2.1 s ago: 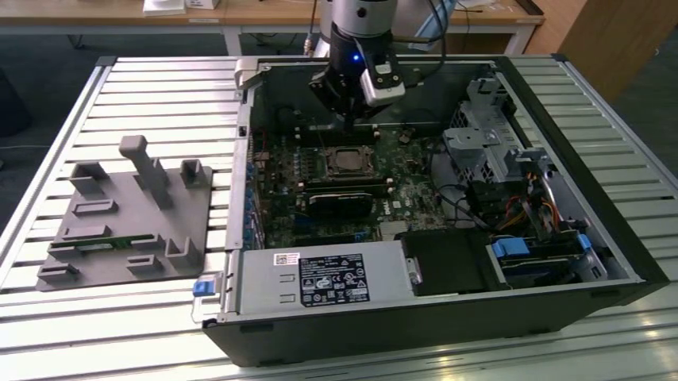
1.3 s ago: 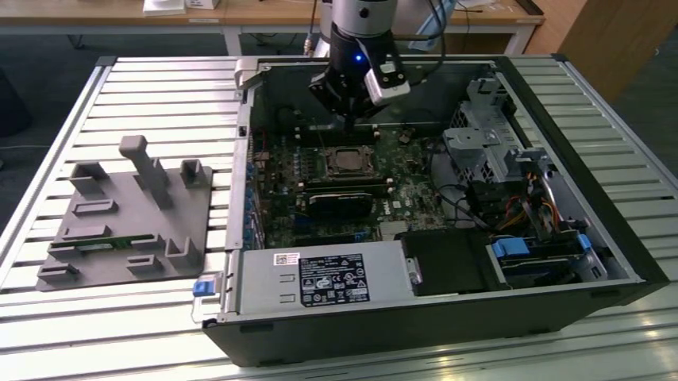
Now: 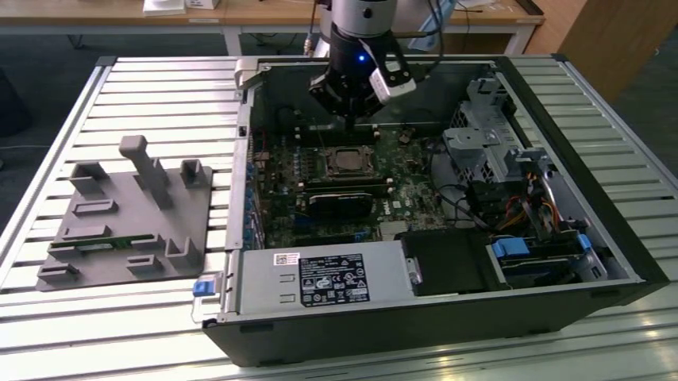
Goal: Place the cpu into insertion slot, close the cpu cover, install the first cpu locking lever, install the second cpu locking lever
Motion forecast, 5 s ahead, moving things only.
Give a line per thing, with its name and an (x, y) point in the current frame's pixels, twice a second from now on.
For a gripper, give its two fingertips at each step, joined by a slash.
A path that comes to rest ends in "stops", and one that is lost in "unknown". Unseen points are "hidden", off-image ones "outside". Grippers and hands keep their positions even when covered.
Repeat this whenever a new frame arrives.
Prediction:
gripper: (348, 139)/(347, 139) (340, 139)/(340, 139) (333, 140)/(333, 140) (326, 140)/(326, 140) (321, 140)/(320, 140) (317, 140)/(316, 140) (312, 139)/(312, 139) (310, 137)/(309, 137) stops

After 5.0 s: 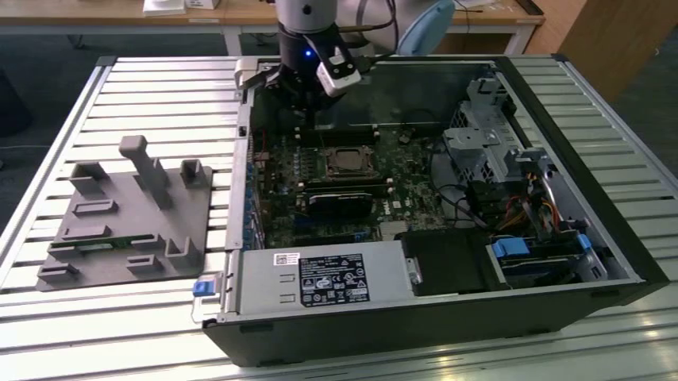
metal cpu locking lever: (321, 138) (326, 136) (335, 136) (343, 140) stops
gripper: (311, 132)/(311, 132) (321, 132)/(321, 132) (329, 132)/(329, 132) (329, 130)/(329, 130) (330, 131)/(329, 131) (332, 133)/(332, 133) (334, 136)/(333, 136) (336, 138)/(335, 138) (340, 139)/(340, 139) stops

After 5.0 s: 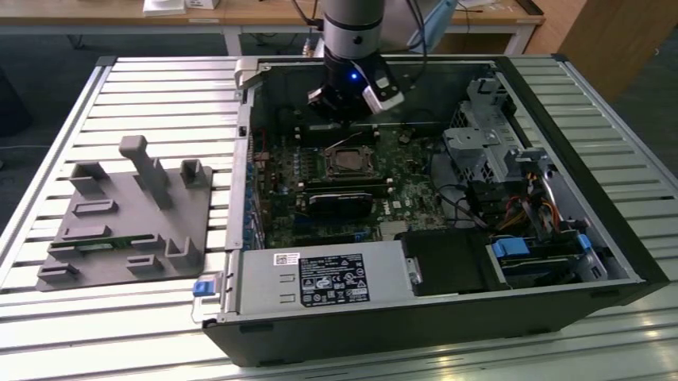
gripper: (344, 140)/(343, 140) (346, 141)/(345, 141) (348, 141)/(348, 141) (351, 142)/(351, 142) (353, 144)/(353, 144) (353, 146)/(353, 146) stops

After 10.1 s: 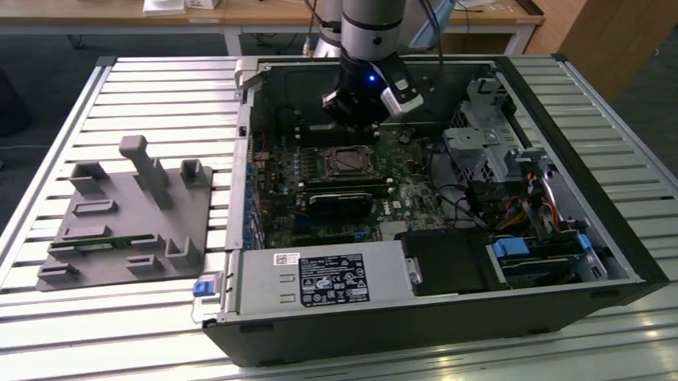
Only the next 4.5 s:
gripper: (357, 144)/(356, 144) (357, 139)/(357, 139) (358, 142)/(358, 142) (360, 149)/(359, 149) (359, 152)/(359, 152) (360, 157)/(359, 157) (360, 157)/(359, 157) (360, 161)/(360, 161) (361, 168)/(360, 168) (349, 171)/(349, 171)

